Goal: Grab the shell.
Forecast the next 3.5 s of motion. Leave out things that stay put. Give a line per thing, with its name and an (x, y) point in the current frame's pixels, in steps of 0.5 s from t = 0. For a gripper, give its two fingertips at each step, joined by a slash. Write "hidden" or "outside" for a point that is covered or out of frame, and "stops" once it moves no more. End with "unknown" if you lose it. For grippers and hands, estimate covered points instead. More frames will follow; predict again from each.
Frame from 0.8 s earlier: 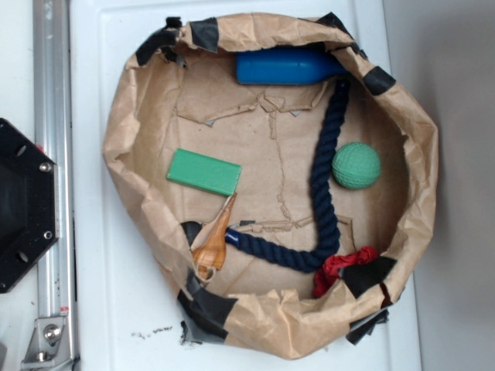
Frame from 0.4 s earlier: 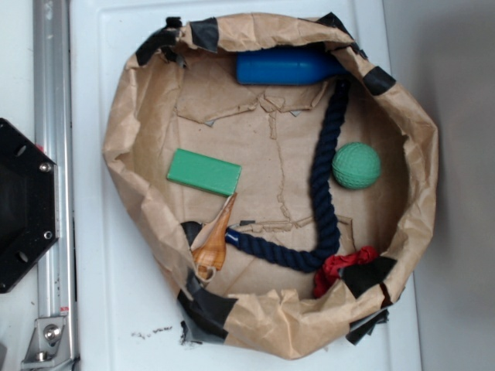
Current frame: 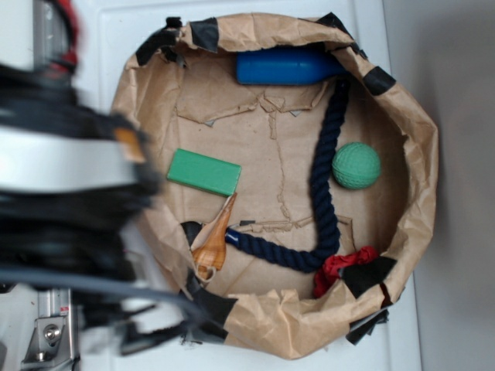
orange spiral shell: (213, 243) (213, 243) (213, 243) (213, 243) (213, 243) (204, 237) hidden (244, 172)
black robot gripper: (104, 182)/(116, 271) (130, 173)/(152, 247) (156, 164)/(188, 224) (181, 167)/(221, 213) (188, 207)/(224, 249) (180, 226)/(211, 256) (196, 215)/(210, 250) (225, 165)/(229, 209)

